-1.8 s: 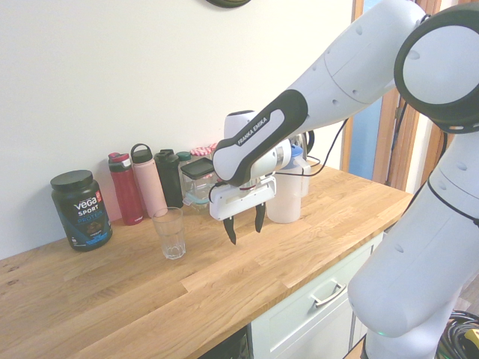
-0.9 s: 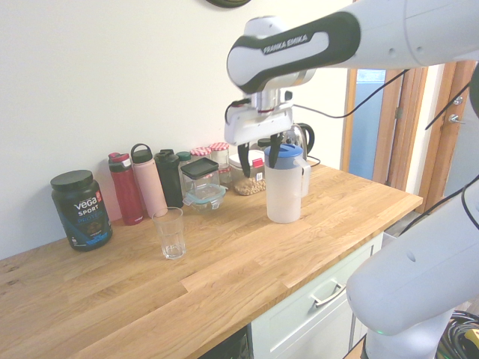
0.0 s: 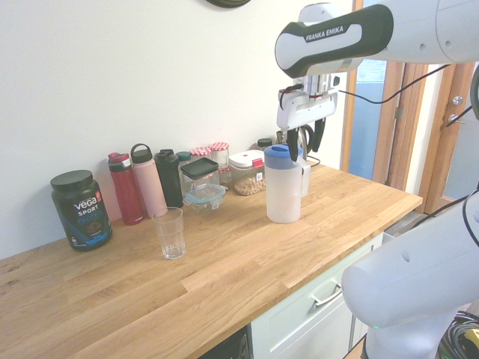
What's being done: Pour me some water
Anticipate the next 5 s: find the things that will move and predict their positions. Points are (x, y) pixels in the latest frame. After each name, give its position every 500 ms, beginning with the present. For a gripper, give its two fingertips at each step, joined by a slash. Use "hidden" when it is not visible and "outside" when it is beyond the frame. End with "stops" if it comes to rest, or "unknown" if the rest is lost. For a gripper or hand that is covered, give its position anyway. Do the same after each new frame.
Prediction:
translucent pitcher with blue lid: (285, 184) (285, 184) (285, 184) (286, 184) (286, 183) (285, 182) (281, 176) (235, 175) (207, 191) (209, 194) (211, 197)
robot gripper: (295, 161)/(315, 152) (296, 172)/(317, 163) (292, 178)/(313, 169) (290, 179)/(308, 171) (295, 179)/(305, 174) (297, 179)/(302, 176) (294, 171)/(298, 168) (252, 165)/(257, 162) (222, 174)/(226, 169) (218, 175)/(222, 170) (215, 176)/(219, 171)

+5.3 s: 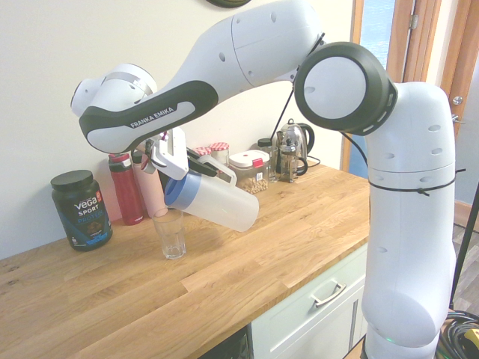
translucent pitcher with blue lid: (212, 199) (215, 200) (217, 200) (222, 199) (229, 195) (235, 191) (253, 184) (276, 178) (290, 178) stops
robot gripper: (213, 177)/(216, 172) (216, 178)/(219, 173) (218, 179)/(221, 175) (224, 180)/(227, 175) (237, 178)/(240, 174) (250, 176)/(254, 173) (268, 172)/(273, 170) (286, 170)/(290, 168) (294, 172)/(299, 169) (291, 173)/(300, 170) (289, 175)/(301, 170)

